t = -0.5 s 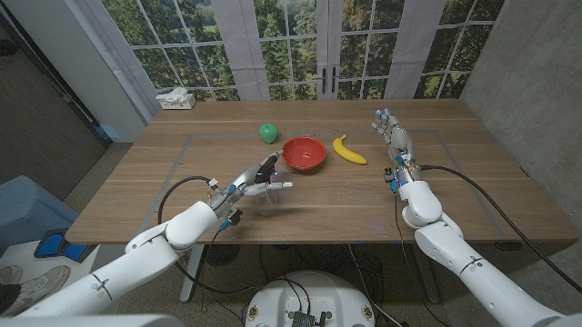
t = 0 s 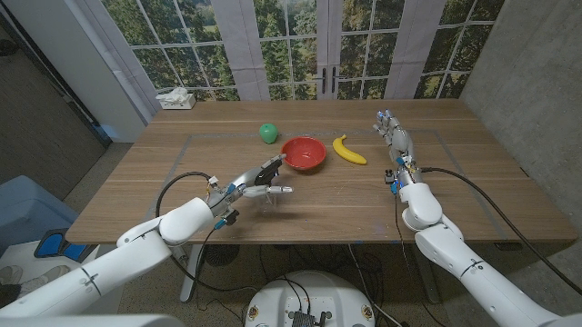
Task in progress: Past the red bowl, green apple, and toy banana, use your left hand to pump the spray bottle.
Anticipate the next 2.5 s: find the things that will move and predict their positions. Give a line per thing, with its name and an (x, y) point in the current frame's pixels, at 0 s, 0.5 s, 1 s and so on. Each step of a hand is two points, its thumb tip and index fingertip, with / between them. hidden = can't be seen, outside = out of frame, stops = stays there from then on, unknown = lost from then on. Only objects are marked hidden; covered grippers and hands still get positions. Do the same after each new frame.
left robot hand: (291, 189)/(285, 155) (272, 186)/(265, 154) (254, 184)/(245, 152) (233, 169)/(226, 143) (228, 142)/(225, 125) (236, 122)/(238, 112)
right robot hand: (375, 126)/(379, 113) (369, 124)/(373, 111) (363, 122)/(366, 108) (359, 121)/(361, 107) (360, 122)/(364, 108) (367, 124)/(371, 110)

